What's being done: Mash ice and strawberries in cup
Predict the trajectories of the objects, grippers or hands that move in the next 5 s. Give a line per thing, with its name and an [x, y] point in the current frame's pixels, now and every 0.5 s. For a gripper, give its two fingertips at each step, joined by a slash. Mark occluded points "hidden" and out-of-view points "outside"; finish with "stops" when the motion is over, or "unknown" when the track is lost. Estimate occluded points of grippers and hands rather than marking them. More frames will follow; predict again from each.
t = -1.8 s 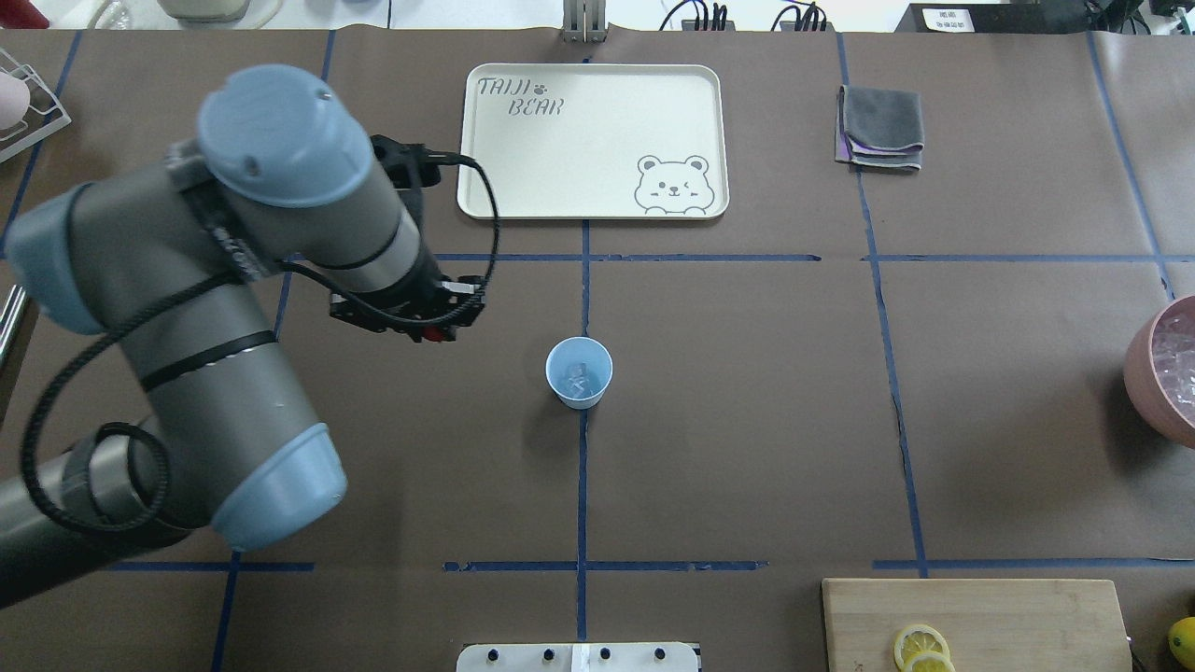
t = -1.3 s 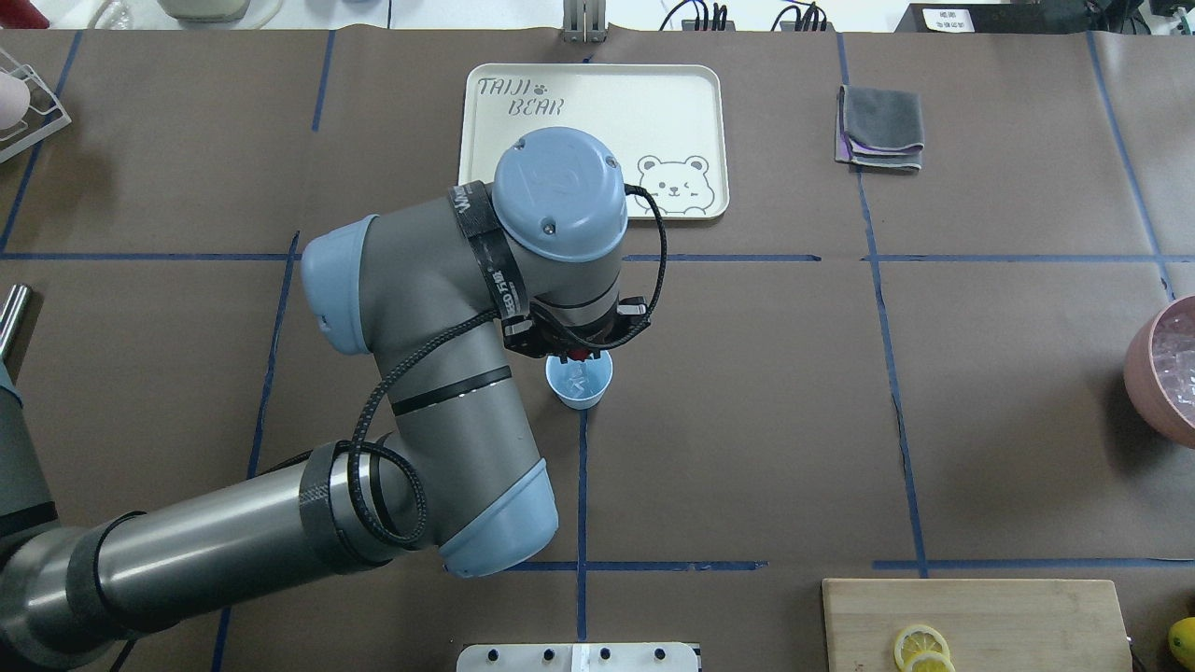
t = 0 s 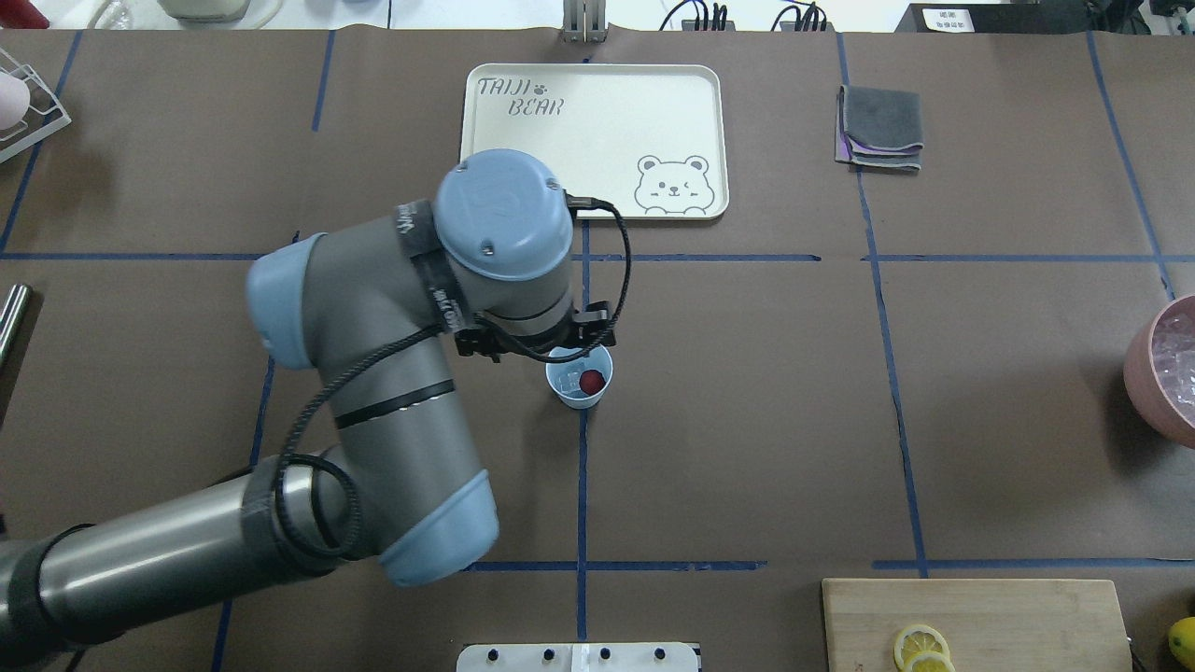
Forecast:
steel muddler with black tip: [8, 325] [8, 325] [8, 325] [8, 325] [8, 325] [8, 325] [8, 325] [22, 311] [76, 256] [130, 202] [201, 161]
robot's left gripper: [500, 352]/[582, 348] [288, 292]/[371, 298] [20, 245]/[103, 260] outside outside outside/[10, 323] outside/[31, 337] outside/[29, 339] [11, 327]/[30, 329] [92, 231]/[108, 237] [204, 112]/[217, 122]

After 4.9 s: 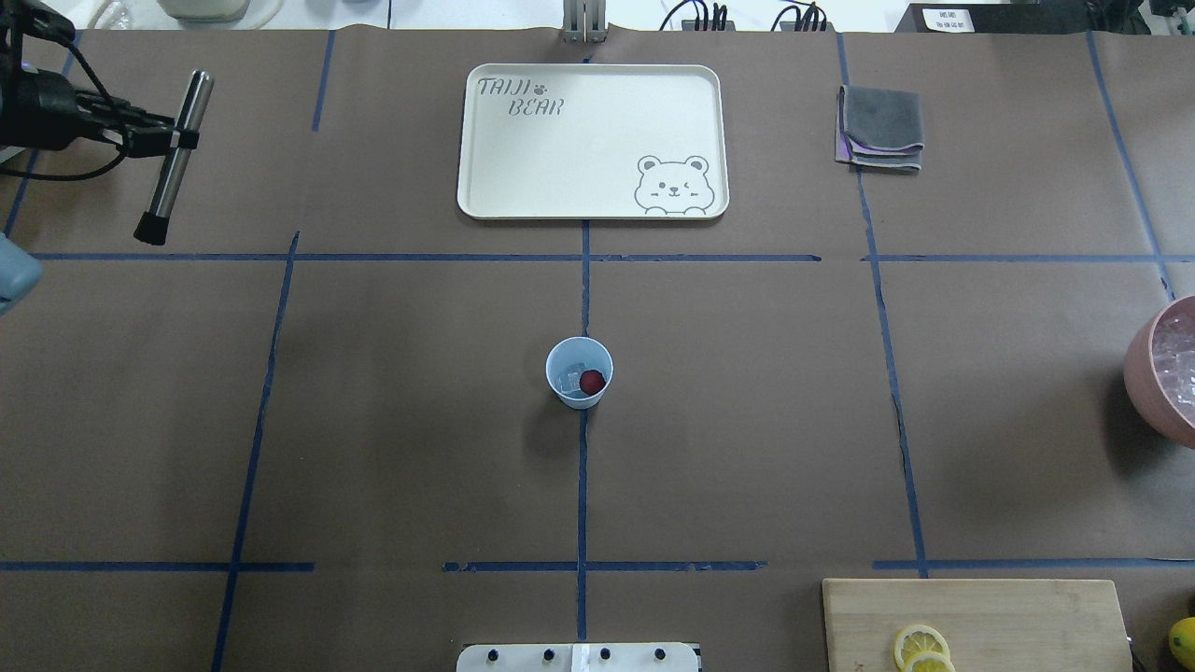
steel muddler with black tip: [176, 157] [324, 180] [473, 203] [563, 242] [594, 278] [593, 318] [590, 334] [594, 313] [597, 292] [592, 256] [563, 249]
robot's left gripper: [187, 129]/[201, 138] [303, 57]/[313, 73] [473, 144]/[480, 165] [571, 213]/[580, 236] [600, 251]/[611, 274] [598, 293]/[608, 316] [596, 315]/[605, 338] [600, 317]/[610, 340] [605, 278]/[616, 302] [601, 227]/[615, 248] [584, 217]/[601, 237]

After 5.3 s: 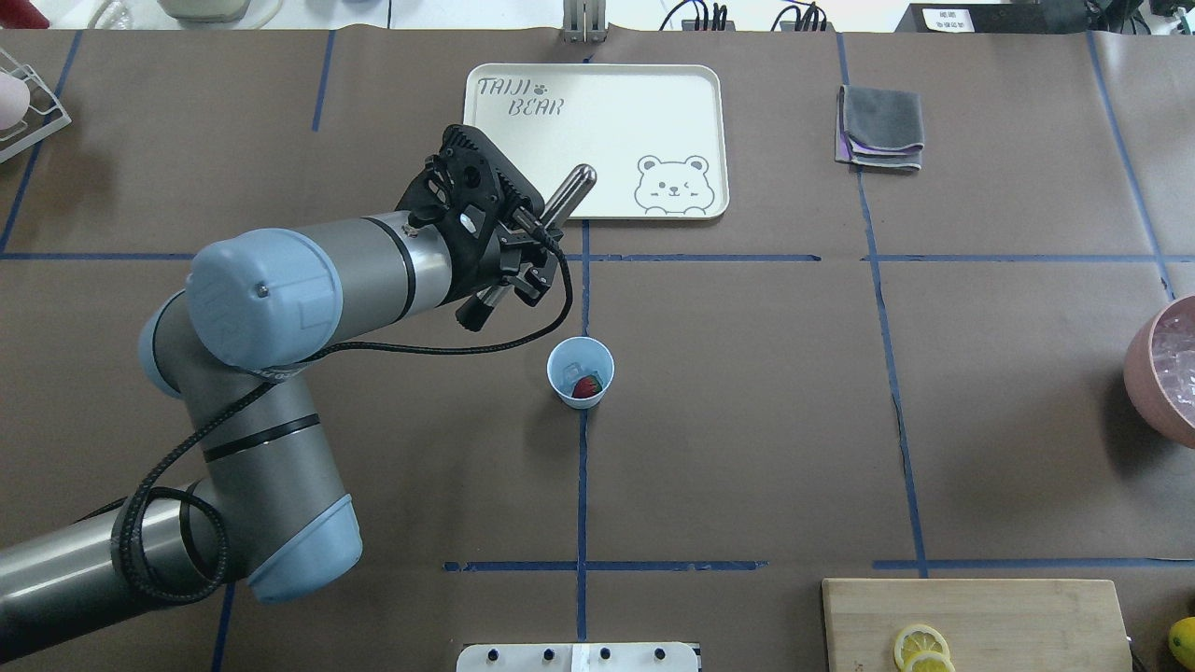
steel muddler with black tip: [528, 246] [379, 235] [229, 224] [100, 221] [59, 254] [18, 287] [4, 307] [5, 321] stops
robot's left gripper: [541, 216]/[558, 235] [443, 231]/[461, 249] [267, 202]/[289, 217] [74, 204]/[102, 211] [10, 271]/[37, 275] outside/[22, 318] outside/[12, 337] outside/[37, 339] outside outside outside

